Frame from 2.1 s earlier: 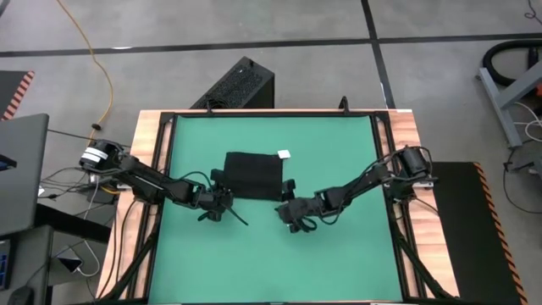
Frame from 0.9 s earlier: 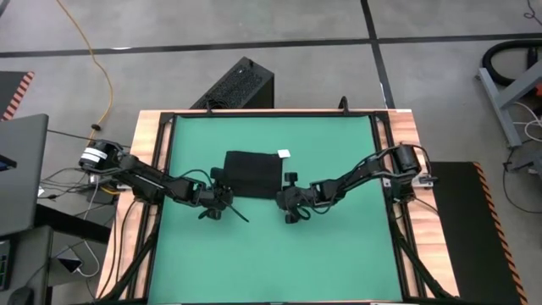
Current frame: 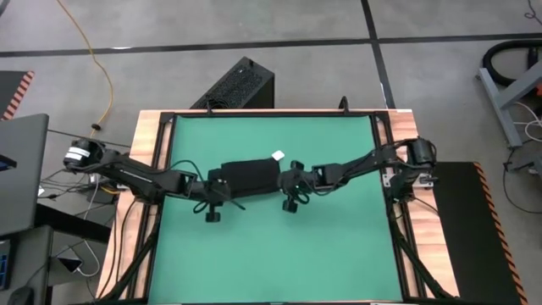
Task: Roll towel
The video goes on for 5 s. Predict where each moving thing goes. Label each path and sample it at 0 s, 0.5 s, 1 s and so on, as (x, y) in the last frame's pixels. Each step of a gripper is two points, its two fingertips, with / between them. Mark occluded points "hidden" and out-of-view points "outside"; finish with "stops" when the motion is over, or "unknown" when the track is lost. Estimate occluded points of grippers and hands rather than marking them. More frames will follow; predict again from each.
black towel with white tag: (250, 178) (248, 169) (249, 165) (248, 168) (247, 175) stops
robot's left gripper: (231, 199)/(231, 199) (228, 188)/(228, 188) (229, 179)/(229, 179) (230, 196)/(230, 196) (230, 203)/(230, 203) (230, 189)/(230, 189) (225, 188)/(225, 188) (223, 182)/(224, 186) (222, 173)/(223, 177) (224, 181)/(224, 181) (222, 182)/(222, 182)
robot's right gripper: (279, 186)/(279, 186) (274, 180)/(274, 179) (273, 173)/(274, 172) (274, 194)/(274, 193) (272, 197)/(272, 197) (274, 181)/(274, 181) (271, 184)/(271, 184) stops

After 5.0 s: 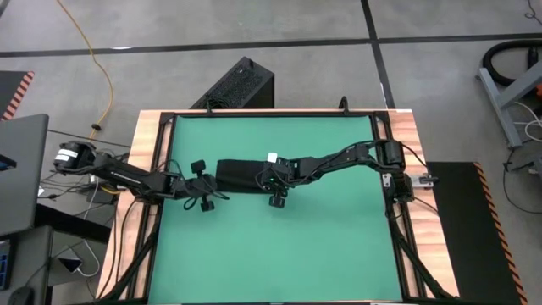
robot's left gripper: (222, 182)/(222, 182) (221, 183)/(221, 183) (221, 185)/(221, 185) (220, 186)/(220, 186) (221, 185)/(221, 185) (221, 185)/(221, 185) (221, 184)/(221, 185) (220, 194)/(219, 199) (221, 179)/(219, 191) (221, 179)/(220, 188) (219, 182)/(219, 183)
robot's right gripper: (271, 185)/(271, 184) (268, 176)/(269, 172) (264, 181)/(264, 174) (266, 192)/(264, 185) (272, 190)/(268, 177) (275, 190)/(273, 177) (275, 191)/(274, 179) (275, 191)/(274, 179) (275, 191)/(273, 179) (275, 189)/(275, 177) (275, 184)/(275, 183)

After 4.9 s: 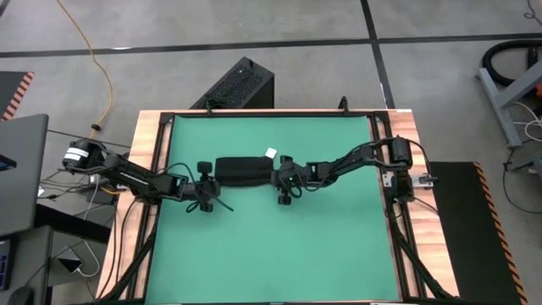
black towel with white tag: (244, 171) (246, 170) (247, 169) (249, 168) (250, 163) (251, 166) (253, 173) (256, 172) stops
robot's left gripper: (219, 182)/(219, 183) (223, 185)/(223, 185) (225, 182)/(225, 182) (228, 175)/(228, 175) (230, 169)/(230, 169) (230, 166)/(230, 166) (232, 179)/(232, 179) stops
robot's right gripper: (275, 185)/(275, 181) (277, 186)/(277, 186) (279, 178)/(280, 177) (277, 174)/(278, 173) (282, 168)/(283, 167) (277, 166)/(278, 166) (281, 183)/(282, 182) (287, 181)/(288, 180) (287, 177)/(288, 176) (284, 171)/(284, 171) (285, 167)/(285, 166)

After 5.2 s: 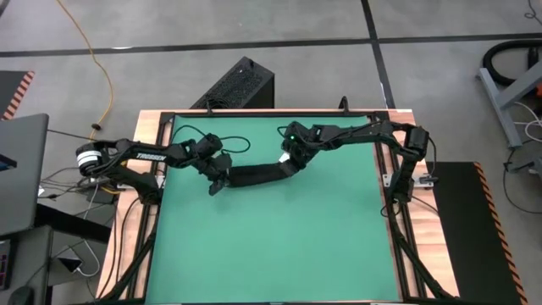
robot's left gripper: (235, 185)/(235, 185) (234, 183)/(234, 183) (234, 182)/(234, 182) (226, 165)/(226, 166) (234, 176)/(234, 176) stops
robot's right gripper: (284, 173)/(284, 173) (287, 180)/(288, 180) (286, 181)/(287, 181) (287, 181)/(288, 181) (287, 181)/(287, 181) (287, 181)/(287, 181) (287, 181)/(287, 181) (281, 174)/(283, 172) (286, 160)/(288, 156) (276, 174)/(276, 174) (279, 170)/(279, 170)

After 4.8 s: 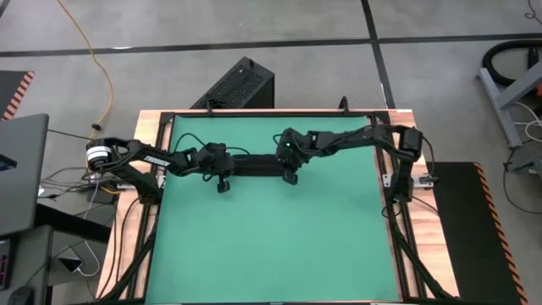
robot's left gripper: (236, 173)/(236, 173) (235, 172)/(235, 172) (242, 164)/(242, 164) (248, 166)/(248, 166) (244, 165)/(244, 165) (243, 166)/(243, 166) (243, 167)/(243, 167) (243, 168)/(243, 168) (243, 171)/(243, 171) (244, 180)/(244, 180) (244, 188)/(244, 188)
robot's right gripper: (278, 169)/(278, 168) (281, 174)/(282, 173) (282, 174)/(283, 173) (282, 174)/(282, 173) (280, 170)/(280, 170) (279, 173)/(279, 171) (282, 181)/(278, 169) (287, 175)/(286, 165) (287, 170)/(287, 169) (287, 168)/(287, 167) (284, 161)/(284, 160)

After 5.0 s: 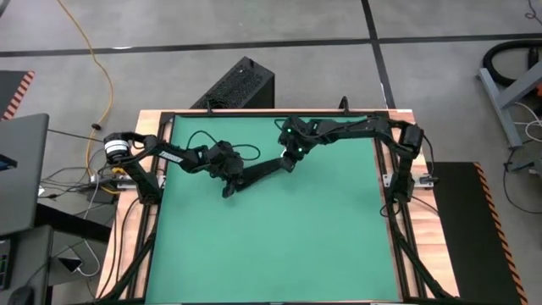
black towel with white tag: (260, 172) (259, 174) (257, 175) (254, 176) (252, 177) (253, 168) (253, 162) (253, 162) (252, 161) (253, 160) (250, 177)
robot's left gripper: (244, 188)/(244, 188) (243, 190)/(243, 190) (242, 193)/(242, 193) (241, 195)/(241, 195) (241, 197)/(241, 197) (237, 175)/(237, 175) (232, 181)/(232, 183) (232, 173)/(231, 183) (230, 164)/(230, 173) (228, 166)/(228, 169) (224, 181)/(224, 181)
robot's right gripper: (284, 161)/(284, 160) (283, 165)/(283, 165) (279, 160)/(280, 160) (273, 159)/(274, 158) (270, 156)/(270, 155) (274, 156)/(275, 155) (275, 157)/(275, 157) (275, 159)/(275, 159) (274, 161)/(275, 160) (274, 163)/(274, 162) (275, 178)/(275, 177)

